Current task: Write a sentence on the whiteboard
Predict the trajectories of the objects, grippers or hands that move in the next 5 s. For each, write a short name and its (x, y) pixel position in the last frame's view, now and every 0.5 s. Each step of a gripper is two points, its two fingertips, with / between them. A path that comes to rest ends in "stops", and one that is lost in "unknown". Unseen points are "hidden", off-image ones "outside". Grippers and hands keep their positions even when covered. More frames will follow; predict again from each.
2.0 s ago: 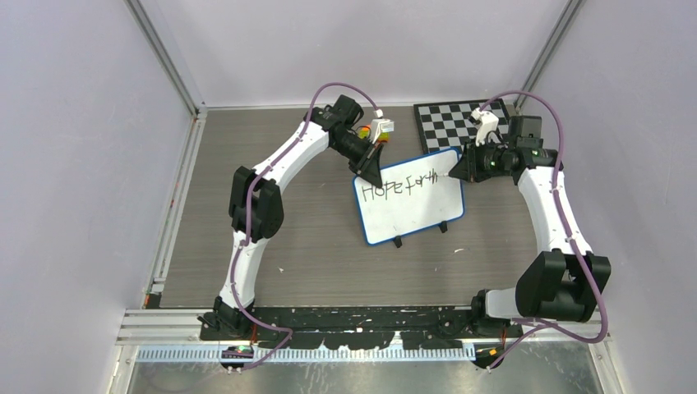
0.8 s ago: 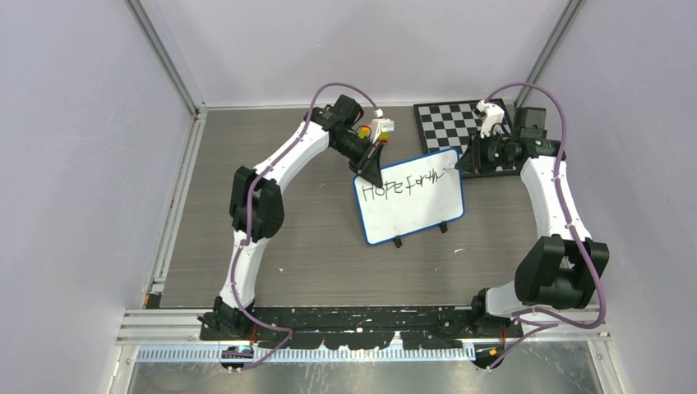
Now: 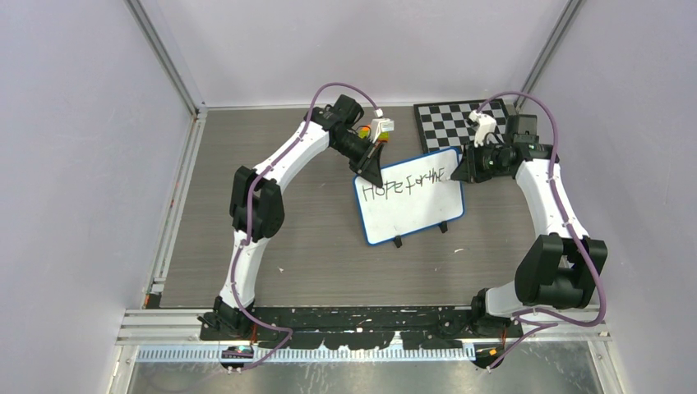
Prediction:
white marker pen: (462, 175) (460, 179) (438, 189) (417, 203) (405, 213) (403, 214) (410, 219) (408, 220) (405, 212) (406, 213) (408, 219)
robot's left gripper: (383, 186)/(384, 186) (383, 186)/(384, 186) (380, 182)/(387, 188) (338, 175)/(346, 179) (338, 196)/(345, 199) (355, 191)/(362, 197) (366, 190)/(372, 195) (370, 193)/(372, 194) stops
robot's right gripper: (453, 177)/(456, 177) (462, 172)/(464, 171) (442, 178)/(444, 177) (410, 208)/(412, 206) (398, 214)/(400, 213) (395, 213)/(397, 211) (401, 216)/(403, 213) (399, 220)/(401, 217) (397, 209)/(400, 207) (399, 207)/(401, 205) (401, 220)/(403, 217)

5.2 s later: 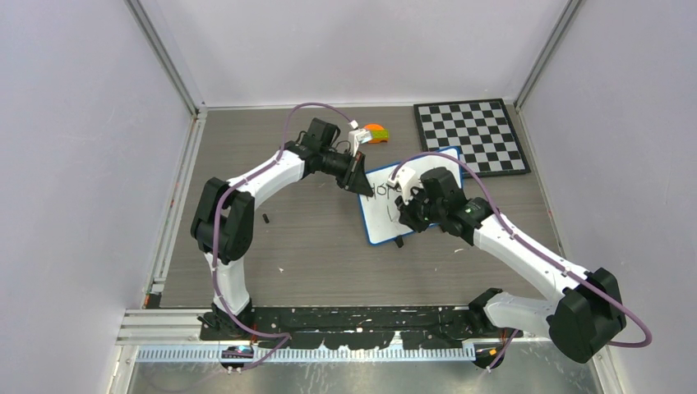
white marker pen: (408, 222) (406, 218) (411, 212) (411, 218) (408, 220) (412, 218) (415, 213) stops
robot's right gripper: (401, 220)/(403, 217) (400, 215)/(402, 213) (405, 208)/(407, 206) (404, 215)/(406, 213) (399, 219)/(402, 217) (406, 215)/(409, 212) (409, 211)/(412, 208) (413, 205)/(416, 203) (407, 208)/(409, 205) (407, 209)/(410, 206) (414, 210)/(416, 207)

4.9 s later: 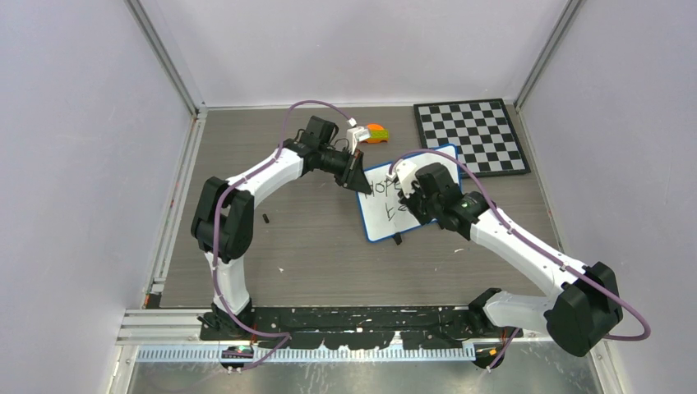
white marker pen: (416, 212) (425, 211) (425, 206) (423, 207) (421, 211) (422, 214) (426, 210) (431, 203) (430, 200) (436, 198) (432, 193)
robot's right gripper: (413, 209)/(416, 207) (420, 207)/(422, 205) (419, 201)/(422, 199) (416, 203)/(418, 200) (419, 207)/(421, 205) (417, 214)/(419, 211) (422, 206)/(424, 204) (427, 201)/(429, 199) (425, 198)/(428, 196) (432, 196)/(435, 194) (427, 191)/(429, 189)

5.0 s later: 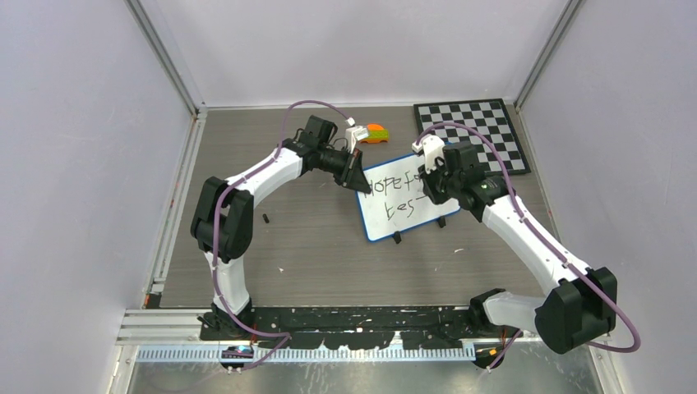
white marker pen: (432, 193) (434, 199) (438, 206) (439, 203) (439, 202) (433, 195) (425, 184) (422, 188) (419, 193) (412, 188) (401, 172)
black marker cap: (266, 219) (266, 219) (266, 219) (266, 219) (266, 219) (266, 219) (266, 219) hidden hidden hidden (296, 175)
robot's left gripper: (370, 190)/(370, 190) (369, 189)/(370, 190) (369, 189)/(370, 190) (369, 189)/(370, 190) (369, 189)/(370, 190) (367, 180)/(374, 184) (293, 147)/(309, 159) (254, 209)/(270, 222) (258, 211)/(271, 222) (264, 217)/(269, 221) (280, 193)/(282, 195)
robot's right gripper: (427, 190)/(429, 189) (428, 206)/(431, 204) (435, 204)/(438, 202) (437, 200)/(440, 198) (440, 200)/(442, 199) (429, 191)/(431, 189) (417, 184)/(419, 182) (409, 196)/(412, 194) (410, 196)/(412, 194) (411, 196)/(413, 194) (403, 179)/(405, 177)

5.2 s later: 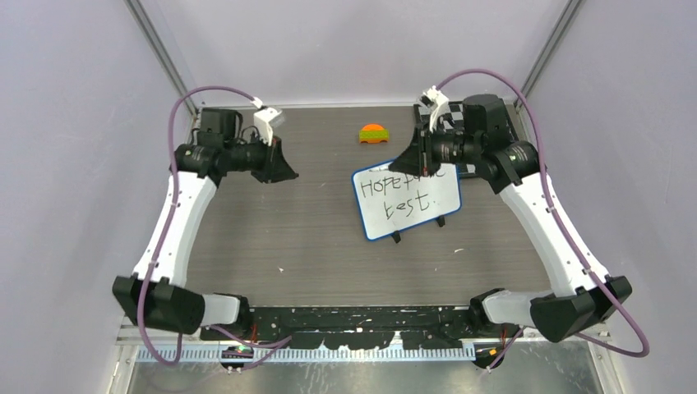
white marker pen: (396, 167) (378, 155) (368, 155) (368, 155) (366, 156) (365, 157) (364, 157) (363, 154) (361, 145) (354, 137) (350, 141)
black marker cap: (296, 175) (316, 164) (326, 162) (327, 163) (328, 164) (329, 164) (331, 162) (334, 160) (332, 154) (328, 152) (327, 158)
robot's left gripper: (293, 173)/(295, 174) (321, 162)/(321, 162) (322, 160)/(321, 160) (322, 161)/(322, 161) (324, 163)/(324, 163) (325, 163)/(325, 163) (326, 159)/(325, 160) (333, 159)/(333, 159) (333, 155)/(333, 155) (330, 153)/(330, 153) (329, 162)/(329, 163)
robot's right gripper: (391, 167)/(393, 165) (364, 156)/(365, 156) (362, 155)/(362, 155) (362, 155)/(362, 155) (360, 157)/(360, 157) (360, 157)/(360, 157) (358, 158)/(358, 158) (350, 158)/(350, 158) (344, 153)/(344, 153) (334, 141)/(335, 141) (333, 148)/(334, 148)

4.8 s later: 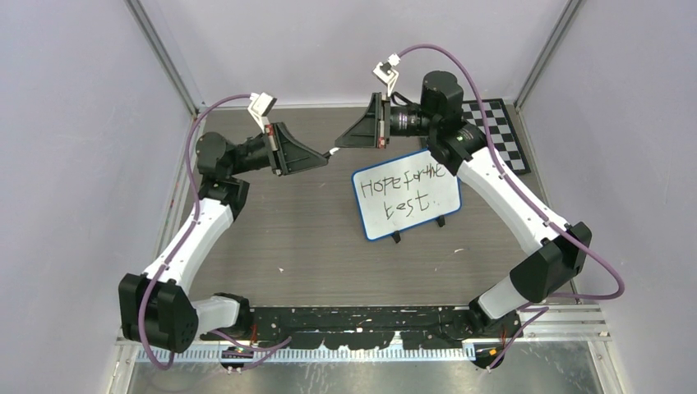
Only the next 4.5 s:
white marker pen: (350, 138) (352, 145) (353, 147) (351, 150) (348, 157) (351, 166) (354, 176) (349, 175) (328, 179) (289, 189)
black marker cap: (327, 156) (328, 163) (329, 165) (327, 167) (324, 172) (332, 178) (337, 189) (329, 193) (309, 200) (274, 208)
robot's left gripper: (329, 160)/(329, 160) (331, 167)/(330, 168) (331, 171)/(331, 171) (331, 171)/(331, 171) (328, 171)/(333, 178) (311, 161)/(319, 178) (337, 180)/(342, 200) (347, 195)/(348, 197) (322, 181)/(323, 182) (278, 215)/(279, 216)
robot's right gripper: (333, 146)/(333, 146) (335, 153)/(336, 153) (336, 156)/(337, 156) (336, 156)/(337, 156) (331, 161)/(332, 161) (347, 164)/(348, 164) (347, 178)/(348, 178) (346, 184)/(347, 184) (365, 161)/(373, 161) (415, 161)/(426, 160)

